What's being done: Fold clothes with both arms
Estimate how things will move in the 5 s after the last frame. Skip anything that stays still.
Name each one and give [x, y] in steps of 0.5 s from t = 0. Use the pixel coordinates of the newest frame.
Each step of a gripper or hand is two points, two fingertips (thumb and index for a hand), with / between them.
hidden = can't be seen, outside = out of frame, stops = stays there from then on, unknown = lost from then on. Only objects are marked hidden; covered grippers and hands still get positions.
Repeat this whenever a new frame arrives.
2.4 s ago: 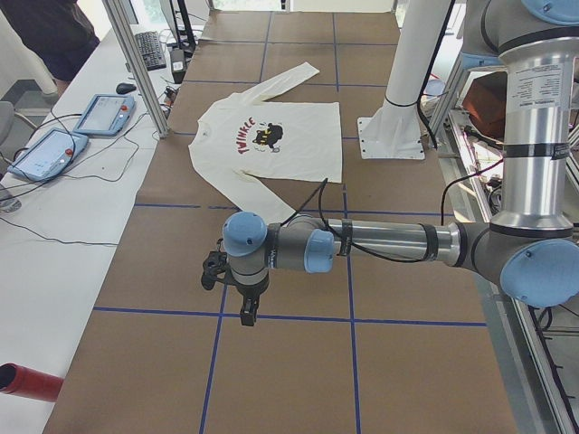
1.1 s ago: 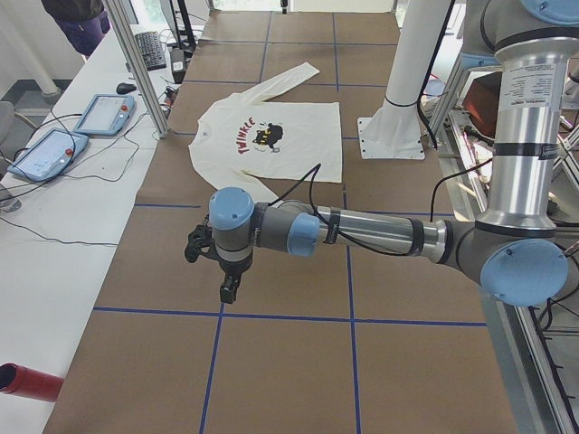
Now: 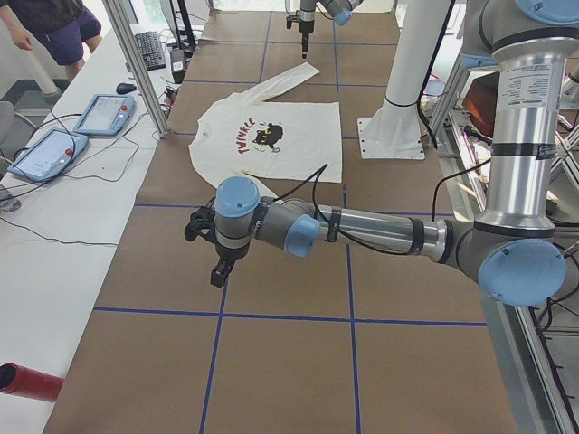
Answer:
green-handled reacher stick: hidden hidden [93, 11] [90, 17] [87, 24] hidden hidden hidden hidden hidden hidden
human hand on the left: [31, 42]/[29, 50] [35, 46]/[35, 52] [37, 48]/[38, 54] [43, 43]/[45, 49] [50, 37]/[53, 43] outside outside outside outside outside outside
robot's left gripper: [221, 282]/[238, 255] [222, 282]/[238, 255] [222, 282]/[238, 255] [222, 282]/[238, 255] [221, 282]/[238, 255] [221, 282]/[238, 254] [220, 283]/[237, 256] [220, 283]/[236, 256] [216, 282]/[233, 255] [210, 289]/[227, 262] [207, 296]/[225, 268]
robot's right gripper: [305, 60]/[306, 52] [310, 68]/[310, 59] [312, 70]/[311, 60] [312, 71]/[312, 62] [312, 71]/[312, 65] [312, 69]/[312, 68] [312, 68]/[312, 68] [298, 68]/[298, 68] [266, 77]/[266, 77] [229, 91]/[229, 91] [225, 126]/[225, 126]

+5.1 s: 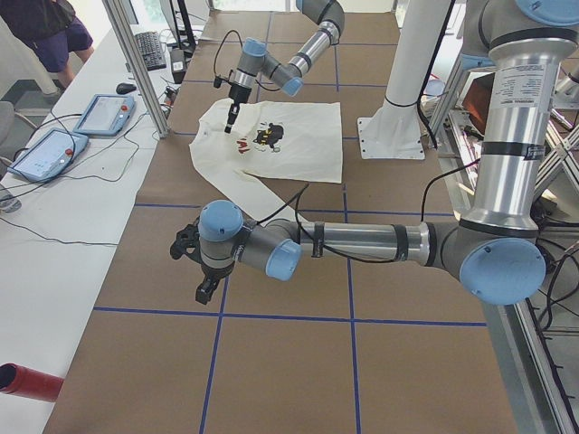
green-handled reacher stick: hidden hidden hidden [71, 11] [63, 11] [54, 11] [51, 12] [74, 16] [97, 20] [70, 27] [51, 29]
human hand on the left: outside outside outside outside outside outside [20, 18]/[19, 25] [29, 27]/[28, 35] [38, 37]/[38, 45] [42, 33]/[43, 40] [39, 37]/[42, 42]
human hand on the right: outside outside outside [72, 10]/[78, 14] [72, 10]/[77, 15] [71, 9]/[77, 15] [73, 9]/[78, 15] [86, 10]/[91, 15] [100, 10]/[103, 15] [69, 8]/[74, 12] [47, 7]/[52, 10]
robot's left gripper: [207, 297]/[225, 269] [207, 298]/[224, 270] [206, 306]/[223, 278] [204, 299]/[217, 270] [215, 279]/[222, 252] [257, 246]/[254, 220] [293, 228]/[285, 207] [303, 238]/[293, 219] [305, 247]/[294, 229] [307, 251]/[296, 232] [311, 248]/[300, 232]
robot's right gripper: [226, 131]/[226, 131] [229, 140]/[229, 139] [231, 144]/[231, 139] [235, 145]/[236, 137] [232, 132]/[235, 121] [239, 96]/[241, 85] [254, 70]/[254, 60] [258, 66]/[257, 57] stops

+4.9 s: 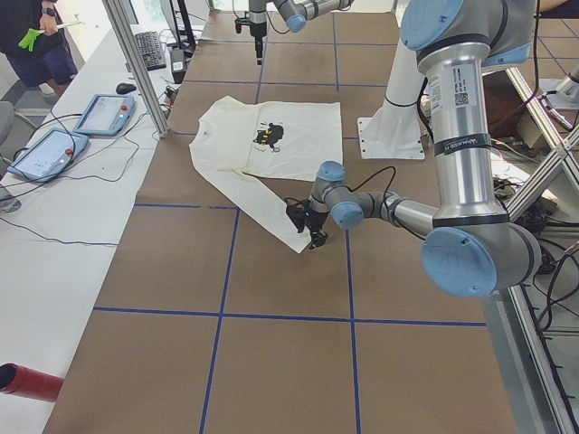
cream long-sleeved cat shirt: [261, 150] [261, 150] [261, 150] [261, 148] [261, 146] [262, 143] [262, 140] stops
green-handled reacher stick: [50, 32] [56, 21] [62, 11] [45, 19] [30, 45] [44, 53] [41, 53] [34, 46] [31, 25] [29, 5] [37, 14]
human hand on the left: [44, 30]/[47, 35] [27, 54]/[28, 60] [9, 78]/[9, 84] [18, 68]/[20, 75] [26, 39]/[27, 46] [39, 40]/[41, 47] [39, 42]/[41, 51] [33, 37]/[37, 48] [31, 22]/[32, 31] [28, 7]/[28, 14] [39, 10]/[41, 19]
human hand on the right: [45, 7]/[52, 9] [51, 8]/[54, 12] [56, 8]/[56, 15] [48, 16]/[49, 24] [35, 29]/[33, 38] [43, 34]/[44, 43] [48, 32]/[52, 40] [49, 29]/[56, 35] outside outside outside
robot's left gripper: [311, 248]/[299, 232] [308, 244]/[302, 235] [305, 234]/[305, 234] [293, 212]/[293, 211] [251, 170]/[251, 170] [230, 121]/[230, 121] [220, 79]/[220, 79] [219, 71]/[219, 70] [228, 83]/[228, 82] [239, 91]/[237, 80] [240, 106]/[239, 88]
robot's right gripper: [260, 65]/[259, 56] [260, 64]/[260, 55] [260, 64]/[260, 55] [262, 61]/[262, 52] [267, 55]/[267, 45] [274, 50]/[275, 41] stops

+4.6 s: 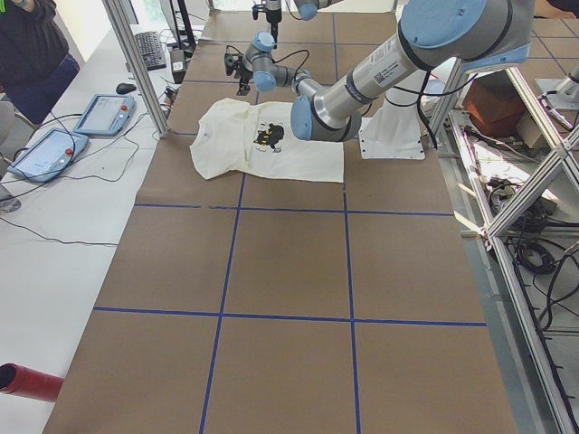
green-handled reacher stick: [29, 2] [38, 17] [45, 27] [51, 34] [56, 42] [59, 52] [55, 54] [52, 55] [48, 56] [50, 54] [51, 51]
human hand on the left: [27, 5]/[27, 11] [41, 11]/[43, 20] [47, 20]/[52, 30] [50, 29]/[56, 40] [52, 39]/[60, 51] [54, 50]/[64, 62] [51, 50]/[60, 62] [47, 51]/[56, 63] [44, 51]/[52, 64] [48, 56]/[56, 69] [53, 61]/[60, 74]
robot's left gripper: [239, 93]/[237, 80] [242, 109]/[241, 92] [252, 127]/[255, 111] [253, 130]/[257, 113] [253, 129]/[257, 112] [253, 128]/[258, 111] [253, 127]/[258, 110] [252, 127]/[257, 110] [251, 127]/[256, 110] [250, 128]/[255, 111] [263, 143]/[265, 125]
robot's right gripper: [275, 48]/[275, 39] [278, 53]/[278, 45] [289, 77]/[291, 68] [313, 97]/[315, 88] [328, 106]/[329, 96] [333, 108]/[334, 99] [335, 108]/[336, 100] [336, 107]/[337, 101] [337, 107]/[338, 103] [338, 105]/[338, 104] [336, 100]/[336, 100]

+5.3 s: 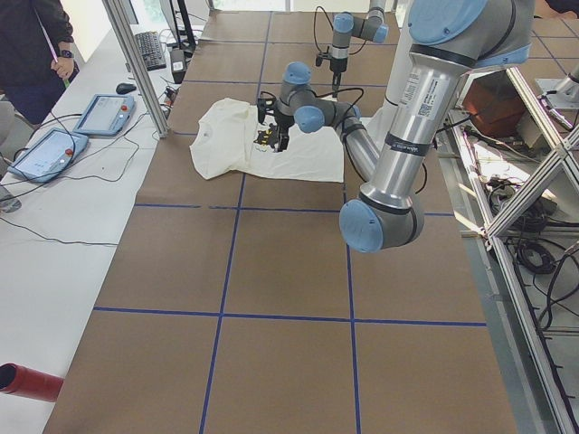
human hand on the left: [56, 63]/[62, 77] [58, 67]/[64, 79] [59, 70]/[65, 81] [61, 74]/[67, 83] [62, 74]/[67, 84] [64, 74]/[67, 84] [65, 74]/[66, 84] outside outside outside outside
robot's left gripper: [283, 152]/[282, 133] [319, 172]/[314, 154] [338, 181]/[331, 164] [339, 183]/[333, 168] [339, 185]/[334, 172] [339, 186]/[334, 175] [338, 185]/[335, 179] [338, 183]/[336, 179] [339, 182]/[338, 179] [339, 179]/[339, 178] [345, 164]/[344, 164]
robot's right gripper: [334, 97]/[334, 97] [332, 94]/[332, 94] [332, 94]/[332, 93] [332, 93]/[332, 93] [331, 92]/[331, 92] [331, 92]/[331, 92] [331, 92]/[331, 91] [330, 91]/[330, 91] [330, 91]/[330, 91] [329, 90]/[329, 90] [331, 83]/[331, 83]

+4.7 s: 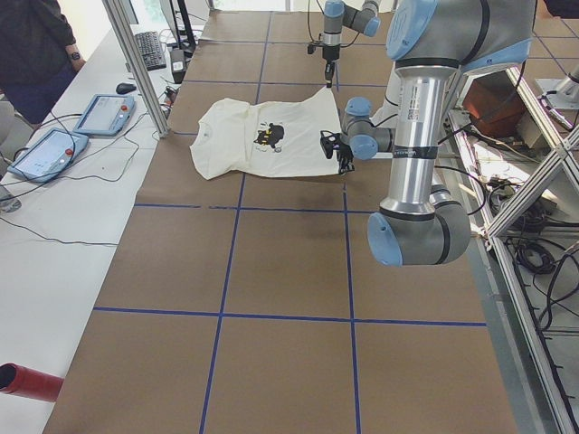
cream long-sleeved cat shirt: [268, 137] [279, 134] [289, 131] [297, 131] [294, 133] [286, 133] [277, 134] [269, 135] [265, 135] stops
robot's left gripper: [340, 174]/[340, 173] [350, 157]/[349, 157] [365, 143]/[365, 142] [372, 138]/[372, 138] [361, 137]/[361, 137] [327, 133]/[327, 132] [295, 137]/[295, 137] [266, 144]/[266, 144] [245, 157]/[245, 157] [240, 167]/[240, 166] [239, 163]/[239, 163]
robot's right gripper: [329, 88]/[329, 88] [336, 79]/[336, 79] [353, 75]/[353, 74] [358, 74]/[358, 74] [338, 73]/[338, 73] [306, 73]/[306, 73] [279, 70]/[279, 70] [257, 73]/[257, 73] [241, 81]/[241, 81] [237, 85]/[237, 85] [238, 88]/[239, 88]

